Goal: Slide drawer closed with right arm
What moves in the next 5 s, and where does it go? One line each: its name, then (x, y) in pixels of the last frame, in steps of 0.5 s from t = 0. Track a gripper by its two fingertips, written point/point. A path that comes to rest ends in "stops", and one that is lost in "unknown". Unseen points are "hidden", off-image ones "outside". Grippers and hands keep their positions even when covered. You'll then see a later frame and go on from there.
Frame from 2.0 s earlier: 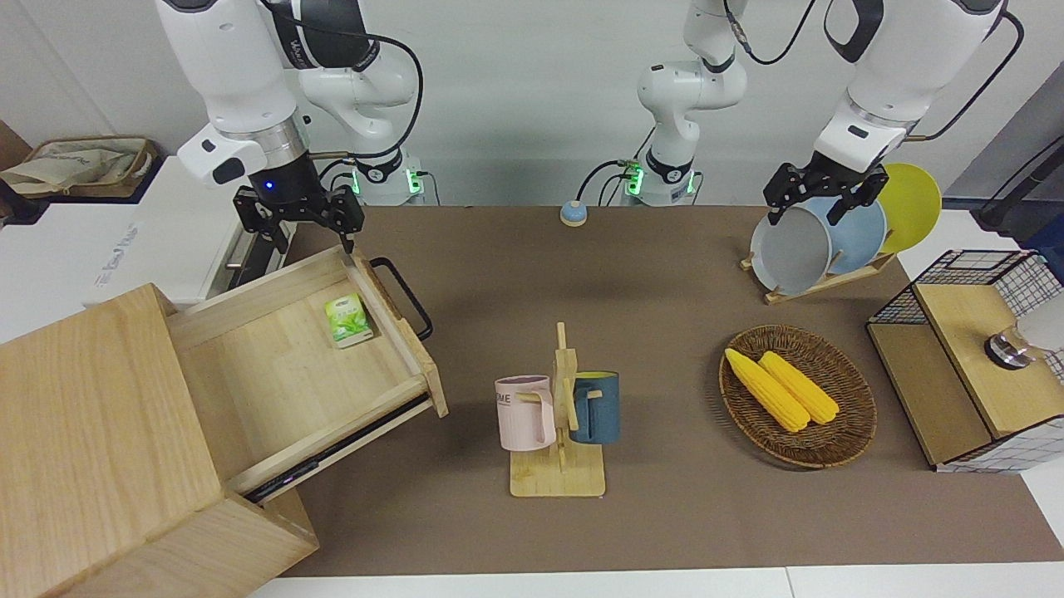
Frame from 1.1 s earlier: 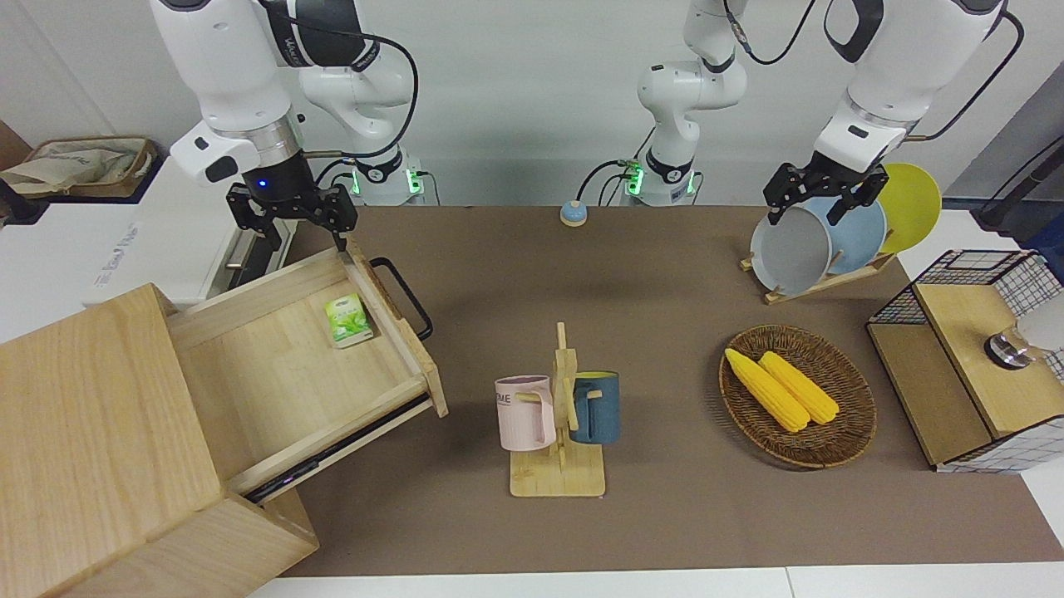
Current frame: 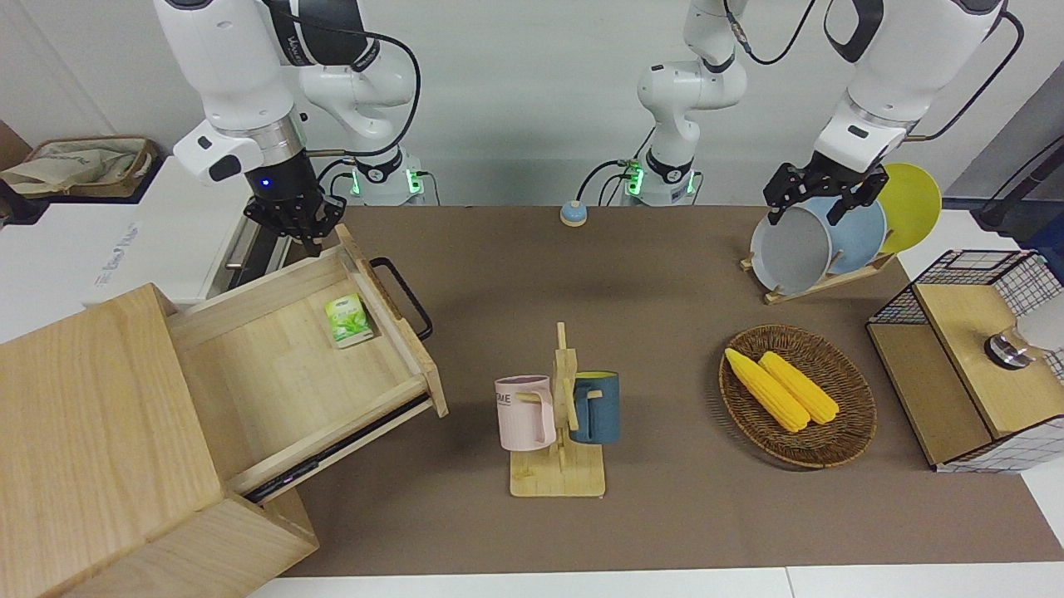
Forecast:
small green packet: (348, 321) (348, 321) (348, 321) (348, 321) (348, 321) (348, 321) (348, 321) (348, 321) (348, 321) (348, 321) (326, 329)
robot's right gripper: (315, 251)/(316, 251) (314, 239)/(314, 239) (310, 215)/(310, 215) (350, 208)/(350, 208) (408, 229)/(409, 229) (433, 260)/(433, 260) (434, 283)/(434, 283) (435, 301)/(435, 301) (434, 312)/(434, 312) (429, 315)/(429, 316) (409, 322)/(409, 323)

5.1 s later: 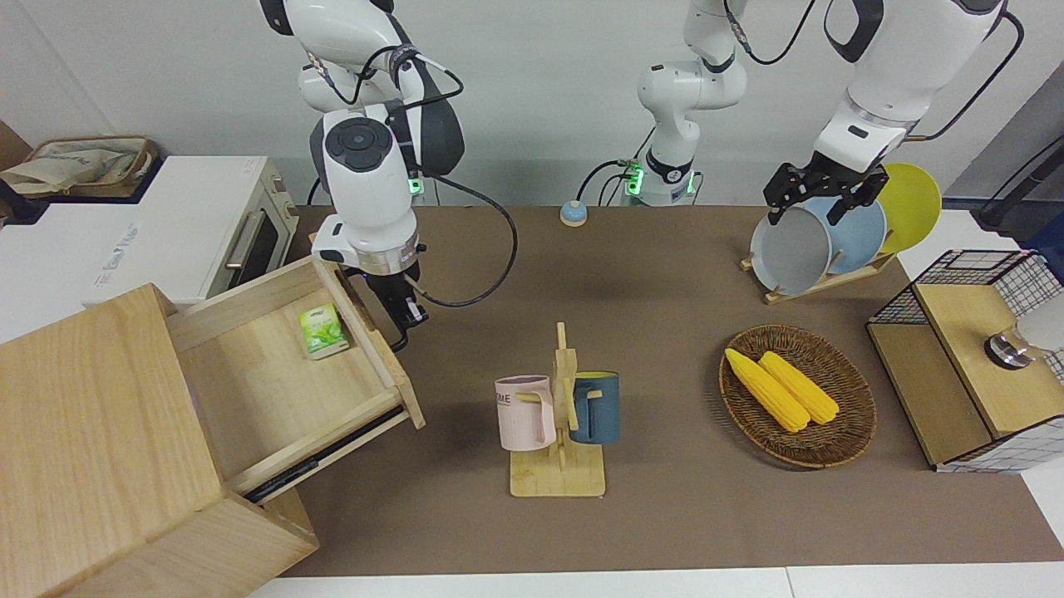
wooden drawer with black handle: (281, 375) (255, 386) (225, 399) (197, 411) (167, 425) (147, 434) stops
small green packet: (322, 331) (294, 345) (261, 361) (228, 377) (198, 390) hidden hidden hidden hidden hidden hidden
robot's right gripper: (405, 324)/(405, 325) (383, 337)/(384, 337) (349, 348)/(349, 348) (320, 357)/(321, 357) (286, 364)/(287, 364) (273, 371)/(273, 371) (268, 375)/(268, 375) (269, 376)/(269, 377) (310, 373)/(310, 373) (352, 326)/(352, 326) (346, 279)/(347, 279)

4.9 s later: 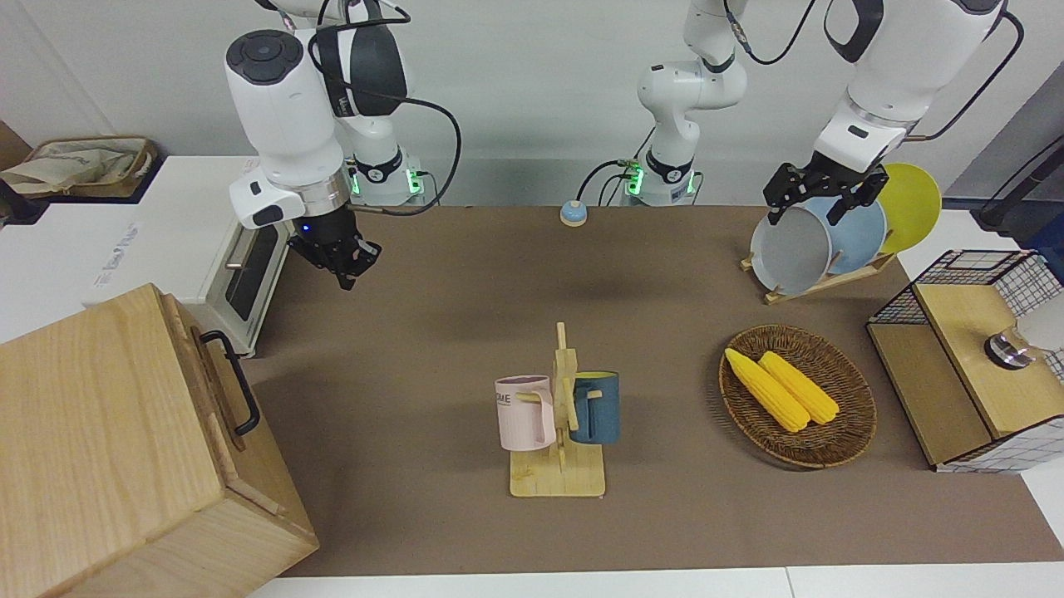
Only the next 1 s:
robot's right gripper: (348, 283)/(348, 283) (347, 267)/(348, 267) (320, 261)/(353, 264)

